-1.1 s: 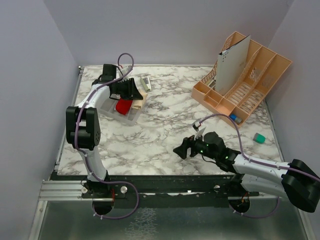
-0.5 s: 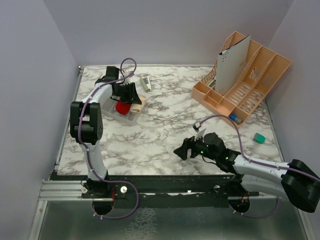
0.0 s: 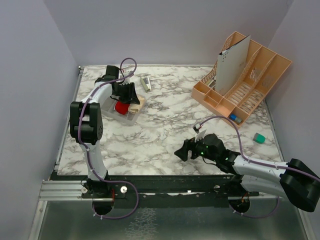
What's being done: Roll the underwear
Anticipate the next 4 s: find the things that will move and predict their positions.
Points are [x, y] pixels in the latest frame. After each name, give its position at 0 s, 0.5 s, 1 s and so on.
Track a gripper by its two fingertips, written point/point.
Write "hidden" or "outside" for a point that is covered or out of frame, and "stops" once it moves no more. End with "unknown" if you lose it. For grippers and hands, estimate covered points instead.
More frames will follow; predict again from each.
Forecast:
beige rolled underwear: [137, 104] [133, 105] [128, 107] [132, 111] stops
robot's left gripper: [134, 103]/[138, 103] [131, 103]/[135, 103] [127, 105]/[131, 104] [131, 108]/[136, 108] [130, 109]/[138, 110] [130, 102]/[139, 102] [131, 111]/[134, 111] [127, 105]/[135, 105] [107, 89]/[125, 88]
robot's right gripper: [175, 152]/[185, 147] [175, 153]/[185, 148] [175, 153]/[185, 148] [175, 155]/[185, 150] [175, 155]/[185, 150] [174, 154]/[184, 149] [173, 154]/[183, 149] [173, 143]/[185, 138] [207, 87]/[224, 89]

